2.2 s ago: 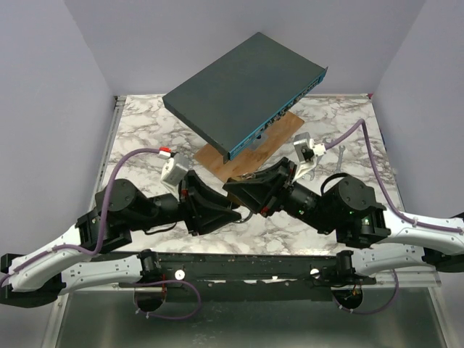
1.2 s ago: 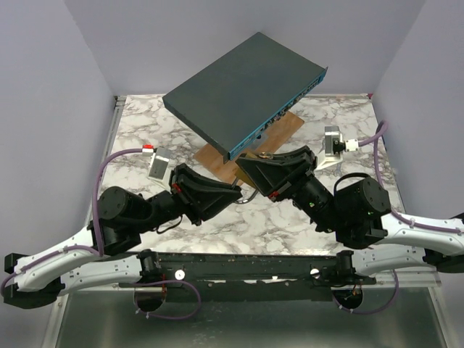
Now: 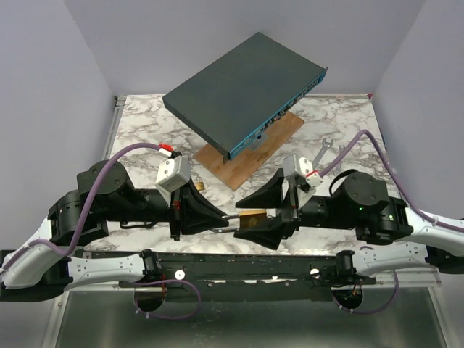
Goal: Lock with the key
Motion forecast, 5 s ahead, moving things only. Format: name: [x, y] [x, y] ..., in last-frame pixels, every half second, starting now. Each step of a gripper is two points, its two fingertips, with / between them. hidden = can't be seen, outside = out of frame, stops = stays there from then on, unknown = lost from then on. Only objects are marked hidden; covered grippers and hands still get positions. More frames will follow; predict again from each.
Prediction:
large brass padlock: [242, 221] [240, 223] [238, 224] [237, 226] [240, 226] [240, 234] [245, 264] [245, 270] [245, 270] [244, 263] [242, 251]
robot's left gripper: [229, 221]/[229, 222] [225, 222]/[225, 224] [224, 224]/[224, 225] [224, 224]/[224, 225] [226, 222]/[226, 224] [227, 223]/[227, 224] [223, 208]/[224, 222] [221, 211]/[229, 218] [213, 224]/[223, 227] [213, 224]/[223, 226] [216, 227]/[225, 229]
robot's right gripper: [235, 233]/[236, 206] [246, 233]/[246, 210] [240, 234]/[240, 221] [242, 234]/[241, 226] [245, 233]/[244, 224] [242, 233]/[241, 225] [261, 222]/[260, 214] [245, 238]/[258, 226] [256, 269]/[267, 260] [253, 270]/[259, 265] [250, 255]/[250, 255]

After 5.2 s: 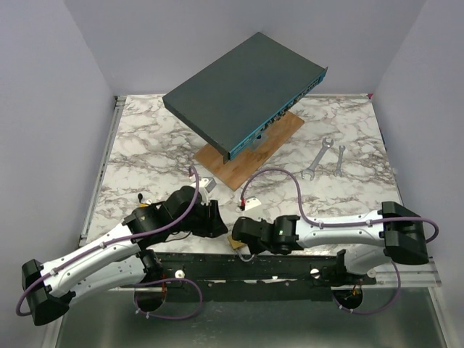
large brass padlock: [241, 245] [245, 234] [250, 222] hidden hidden hidden [244, 210] [243, 205] [239, 203] [238, 205] [240, 212]
robot's left gripper: [218, 229]/[227, 231] [235, 233]/[243, 239] [240, 213]/[251, 219] [235, 232]/[246, 242] [243, 226]/[254, 232] [244, 229]/[248, 230] [243, 223]/[244, 224] [238, 191]/[239, 192] [229, 196]/[230, 197] [231, 208]/[231, 209] [234, 215]/[234, 215]
robot's right gripper: [251, 243]/[251, 243] [253, 223]/[253, 223] [251, 219]/[251, 219] [245, 217]/[245, 217] [244, 216]/[244, 216] [244, 214]/[244, 214] [243, 199]/[258, 200] [257, 194]/[273, 181] [250, 208]/[259, 189] [252, 187]/[264, 198] [240, 199]/[254, 223]

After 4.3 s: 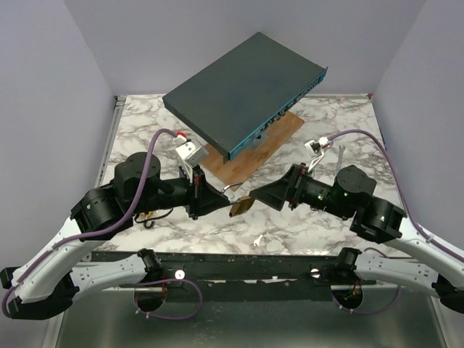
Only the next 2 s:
large brass padlock: [237, 202] [239, 209] [241, 215] [245, 210] [249, 204]
robot's left gripper: [229, 201]/[229, 202] [232, 213]/[233, 214] [236, 215]/[237, 216] [239, 217]/[240, 218] [242, 216]/[242, 216]
robot's right gripper: [251, 190]/[262, 187] [242, 190]/[256, 211] [238, 206]/[251, 231] [244, 213]/[246, 220] [254, 198]/[255, 202]

